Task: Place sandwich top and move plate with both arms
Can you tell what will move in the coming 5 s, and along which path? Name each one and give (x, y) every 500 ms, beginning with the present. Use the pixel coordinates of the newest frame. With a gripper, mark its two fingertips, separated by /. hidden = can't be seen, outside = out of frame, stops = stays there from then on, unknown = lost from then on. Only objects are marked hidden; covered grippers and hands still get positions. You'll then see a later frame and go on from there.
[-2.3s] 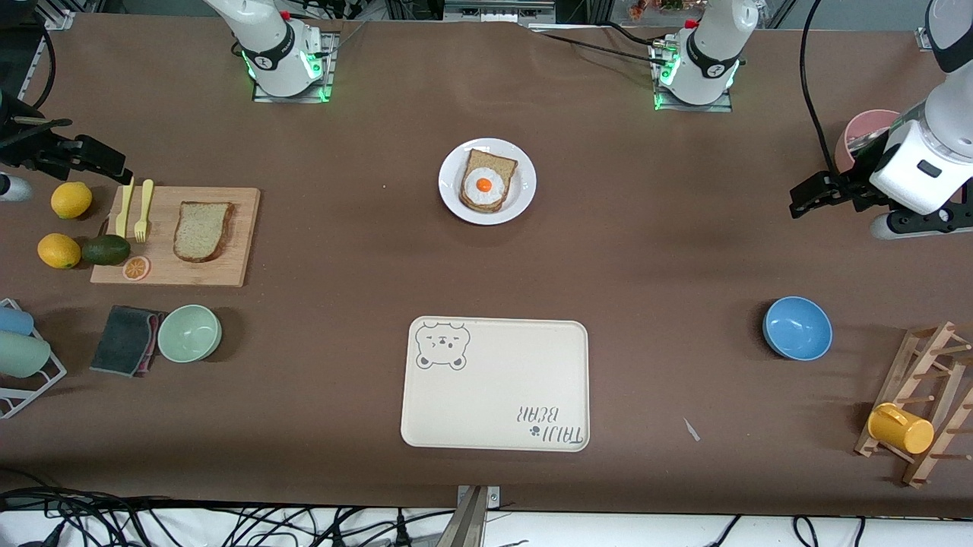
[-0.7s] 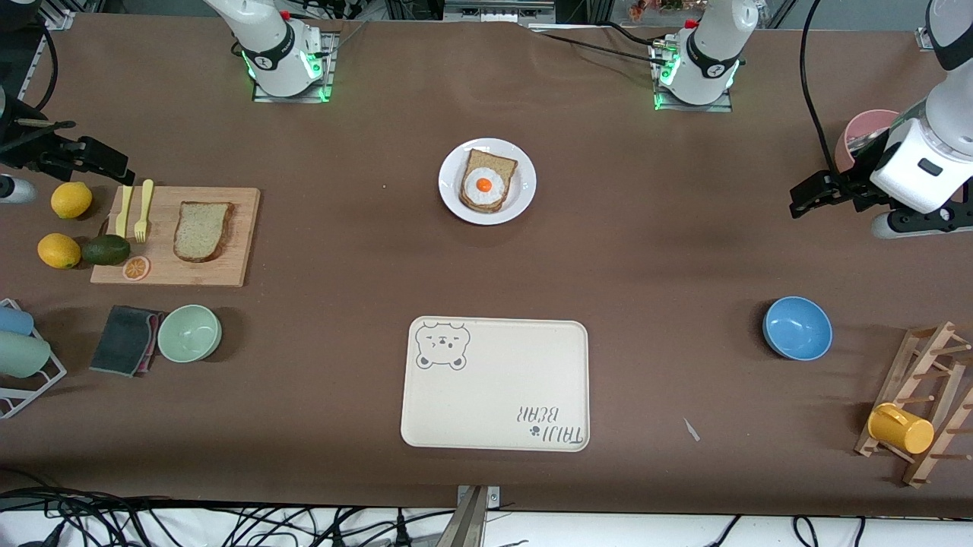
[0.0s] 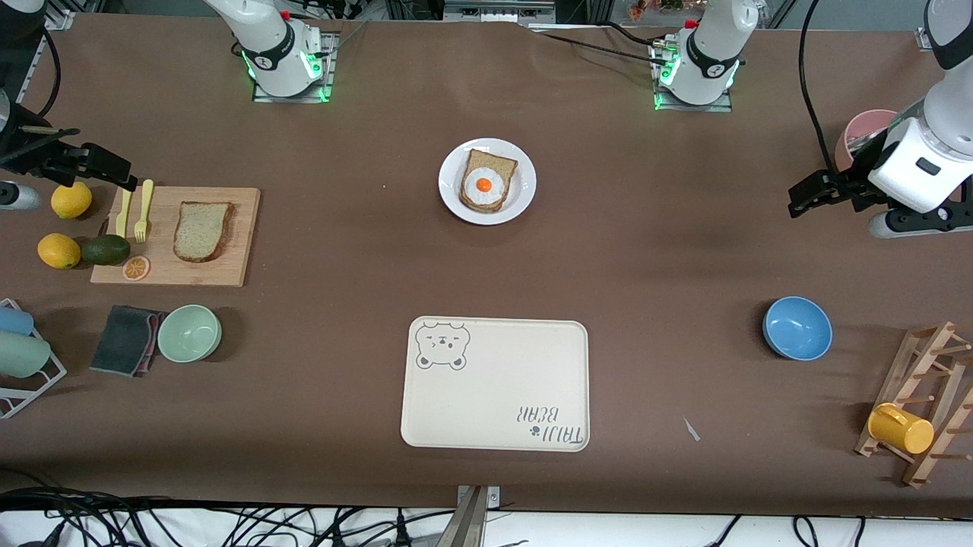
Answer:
robot's right gripper: (75, 181)/(132, 186) (80, 183)/(137, 186) (90, 189)/(145, 193) (90, 188)/(146, 192) (91, 191)/(152, 195) (148, 217)/(198, 223) (195, 237)/(222, 240) (201, 243)/(224, 246) (204, 243)/(224, 245) (211, 244)/(216, 245) (208, 246)/(210, 246)

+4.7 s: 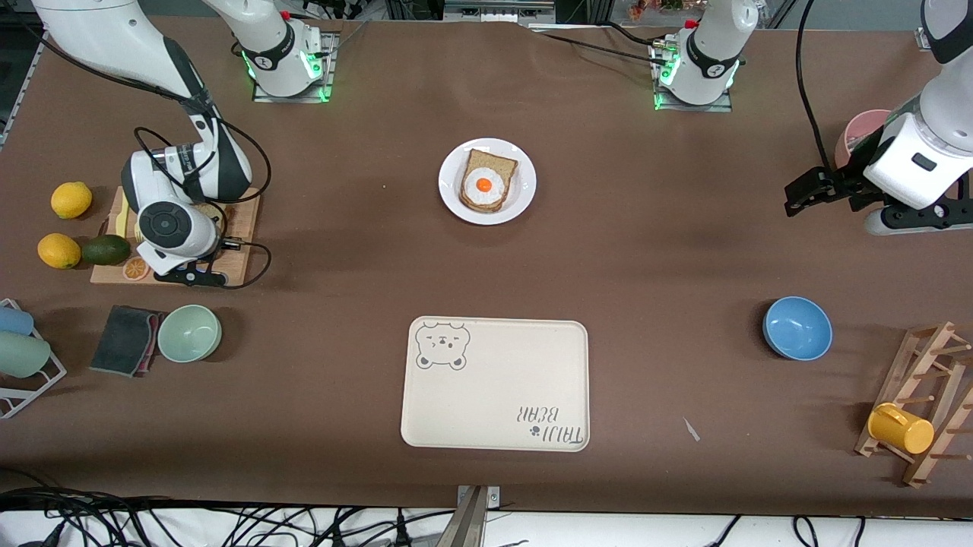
plain bread slice: (202, 231) (198, 231) hidden hidden hidden hidden hidden (482, 178) hidden (482, 178) (482, 178)
robot's left gripper: (789, 210)/(848, 205) (789, 210)/(848, 205) (789, 210)/(848, 206) (789, 210)/(848, 206) (795, 211)/(854, 206) (810, 218)/(868, 211) (808, 219)/(865, 210) (792, 220)/(847, 207) (795, 218)/(853, 210) (807, 214)/(858, 212) (767, 227)/(805, 229)
robot's right gripper: (211, 244)/(215, 245) (204, 248)/(207, 248) (234, 251)/(237, 251) (338, 228)/(341, 228) (434, 191)/(436, 192) (486, 186)/(488, 187) (494, 188)/(498, 190) (489, 187)/(521, 196) (443, 204)/(486, 211) (312, 243)/(364, 240) (189, 247)/(245, 238)

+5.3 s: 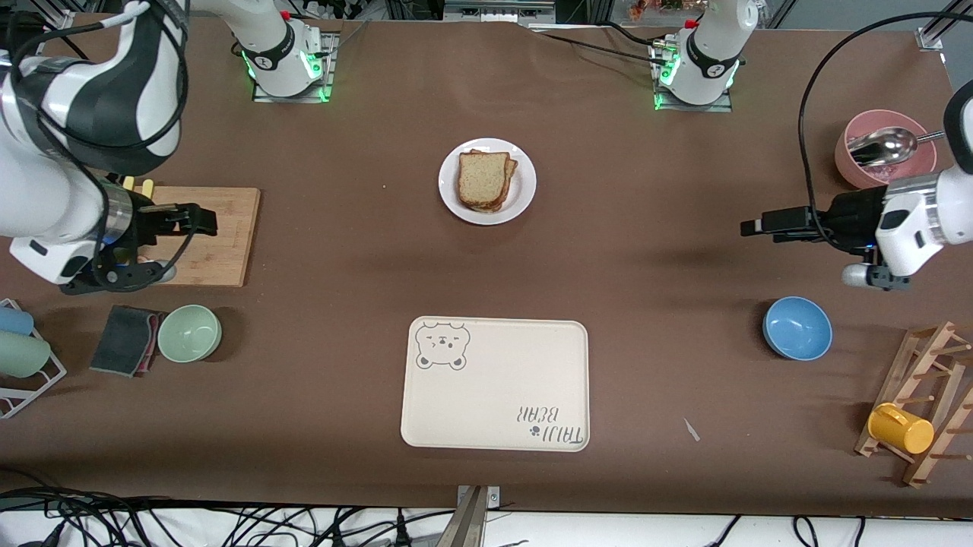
robot's left gripper: (740, 228)/(770, 235) (688, 217)/(704, 231) (640, 218)/(652, 229) (583, 218)/(599, 226) (570, 206)/(587, 217) (553, 193)/(569, 205) (538, 182)/(552, 197) (531, 177)/(545, 193) (524, 177)/(537, 190) (520, 178)/(527, 185) (522, 179)/(525, 182)
robot's right gripper: (156, 237)/(211, 229) (128, 231)/(184, 221) (102, 218)/(162, 208) (36, 196)/(97, 189) (77, 172)/(137, 165) (71, 174)/(134, 168) stops

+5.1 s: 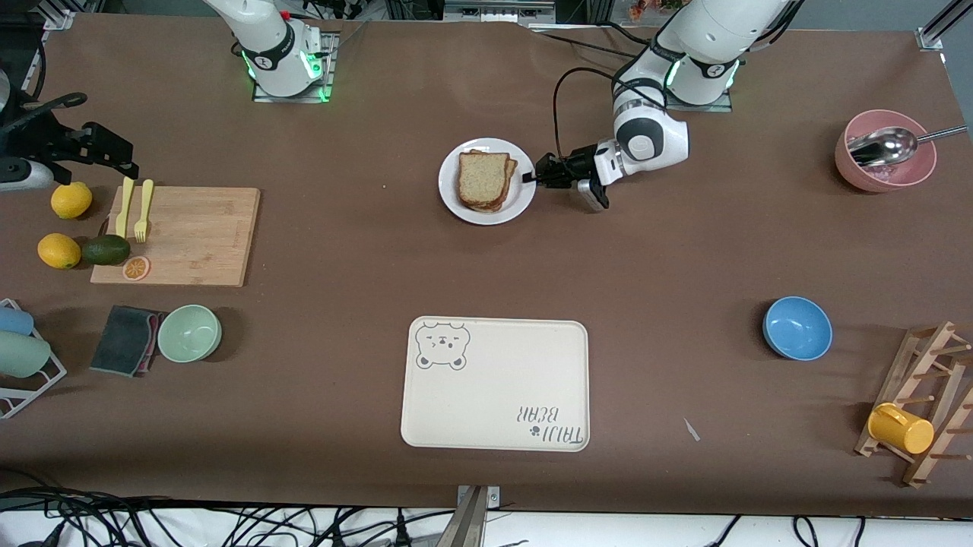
plain bread slice: (482, 178) (482, 178) (482, 186) (479, 210) (478, 247) (489, 295) (496, 337) (498, 373) (499, 392) stops
white round plate: (486, 181) (486, 181) (486, 189) (484, 213) (483, 249) (494, 294) (501, 335) (503, 368) (503, 387) stops
toast slice with egg topping: (488, 181) (488, 181) (488, 189) (485, 213) (484, 247) (493, 293) (499, 333) (500, 368) (500, 386) stops
robot's left gripper: (523, 179)/(525, 182) (524, 181)/(524, 181) (524, 186)/(525, 187) (523, 206)/(523, 207) (520, 237)/(521, 237) (533, 279)/(534, 279) (540, 318)/(541, 318) (539, 349)/(540, 348) (538, 365)/(539, 365) (538, 369)/(545, 367) (546, 372)/(557, 368)

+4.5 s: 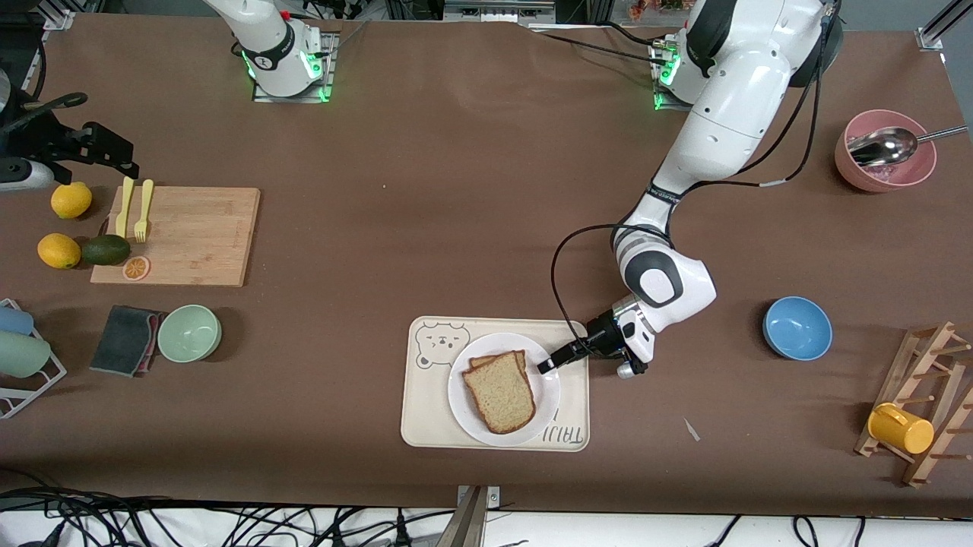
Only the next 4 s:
robot's left gripper: (538, 370)/(546, 368) (546, 372)/(557, 368) (565, 360)/(583, 356) (609, 336)/(637, 335) (708, 302)/(751, 302) (786, 241)/(842, 239) (821, 173)/(882, 170) (826, 156)/(889, 153) (825, 159)/(887, 156)

